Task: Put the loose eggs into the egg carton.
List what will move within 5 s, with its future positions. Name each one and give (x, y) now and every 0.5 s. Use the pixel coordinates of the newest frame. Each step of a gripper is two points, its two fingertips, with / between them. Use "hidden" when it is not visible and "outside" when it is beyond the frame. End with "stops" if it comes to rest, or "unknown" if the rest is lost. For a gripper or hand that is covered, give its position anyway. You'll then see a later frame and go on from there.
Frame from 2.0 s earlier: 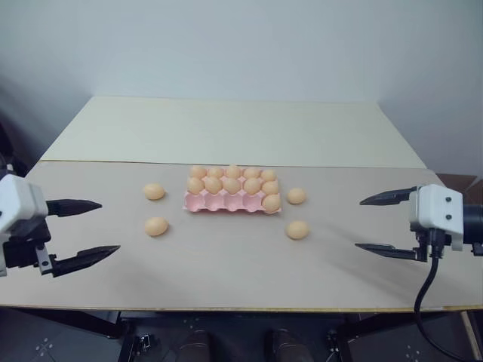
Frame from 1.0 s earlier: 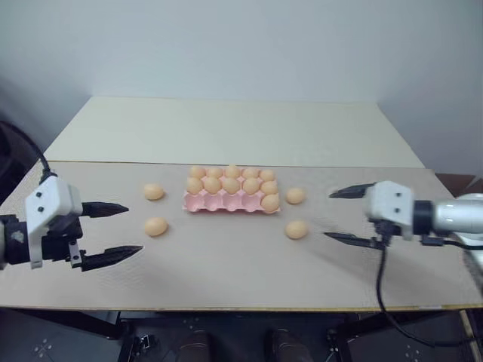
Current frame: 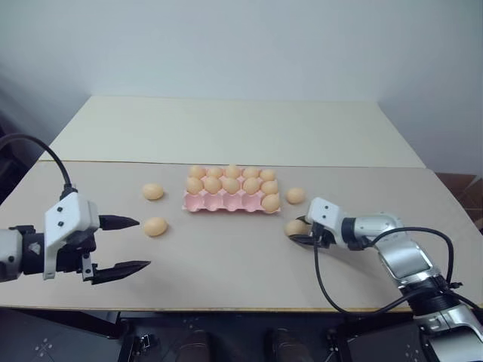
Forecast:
brown egg: (296, 229) (265, 186) (247, 195) (245, 201) (243, 201) (243, 201) (242, 201) (239, 201) stops
brown egg: (295, 196) hidden hidden hidden (287, 194) (287, 194) (286, 194) (284, 192) (267, 187) (229, 174) (217, 200)
brown egg: (155, 227) (150, 228) (149, 228) (147, 228) (146, 229) (146, 229) (145, 230) (141, 232) stops
brown egg: (152, 192) (147, 193) (146, 193) (145, 193) (143, 194) (142, 194) (141, 194) (137, 195) stops
left gripper: (140, 223)/(151, 262) (137, 219)/(149, 258) (135, 220)/(148, 259) (136, 219)/(148, 258) (134, 220)/(147, 259) (131, 220)/(144, 257) (128, 215)/(142, 253) (128, 219)/(142, 257) (128, 221)/(141, 258) (124, 225)/(136, 262) (120, 228)/(134, 265)
right gripper: (295, 219)/(288, 237) (265, 176)/(257, 196) (245, 180)/(241, 205) (269, 176)/(259, 207) (335, 189)/(323, 220) (333, 190)/(321, 222) (292, 177)/(281, 203) (285, 179)/(276, 200) (269, 177)/(261, 194) (230, 164)/(226, 185) (214, 175)/(208, 206)

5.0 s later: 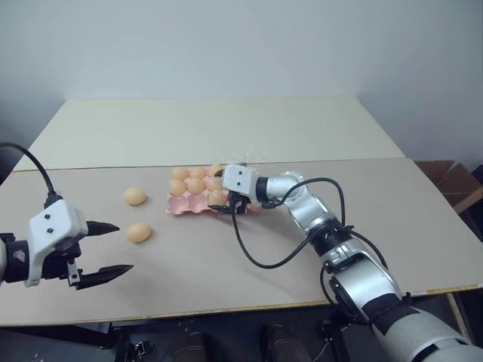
brown egg: (236, 201) (241, 201) (241, 201) (244, 201) stops
brown egg: (217, 200) (222, 200) (222, 200) (225, 200) stops
brown egg: (138, 232) (144, 230) (145, 230) (147, 229) (149, 227) (156, 219) (185, 194) (205, 198) (203, 202) (205, 202) (207, 202)
brown egg: (134, 197) (140, 195) (141, 195) (144, 194) (145, 194) (146, 193) hidden (147, 192) (142, 195) (145, 194) (147, 193)
left gripper: (120, 228)/(134, 265) (118, 229)/(133, 266) (101, 235)/(123, 265) (117, 216)/(142, 239) (148, 214)/(169, 232) (155, 208)/(174, 222) (183, 184)/(201, 196) (204, 180)/(219, 198) (171, 188)/(188, 210) (96, 200)/(127, 216) (95, 194)/(127, 206)
right gripper: (214, 175)/(208, 206) (249, 178)/(244, 210) (305, 213)/(301, 250) (311, 215)/(303, 252) (304, 214)/(294, 250) (304, 215)/(293, 250) (302, 211)/(289, 246) (302, 211)/(287, 245) (303, 210)/(289, 244) (299, 213)/(286, 247) (297, 214)/(286, 248)

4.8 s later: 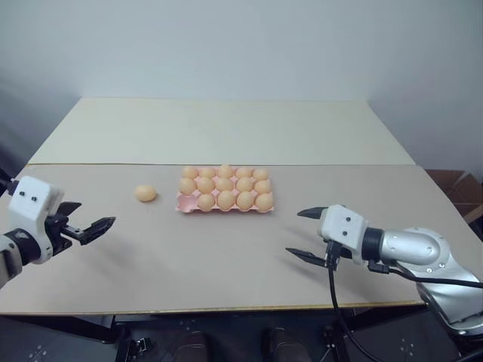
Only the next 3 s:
brown egg: (146, 193) (149, 192) (146, 192) (149, 187) (157, 176) (172, 189) (187, 203)
left gripper: (82, 204)/(116, 217) (115, 179)/(144, 190) (142, 180)/(166, 189) (149, 177)/(169, 185) (165, 167)/(179, 175) (173, 173)/(189, 187) (181, 179)/(199, 198)
right gripper: (297, 214)/(285, 248) (297, 213)/(286, 247) (303, 216)/(290, 250) (306, 215)/(292, 249) (309, 215)/(294, 247) stops

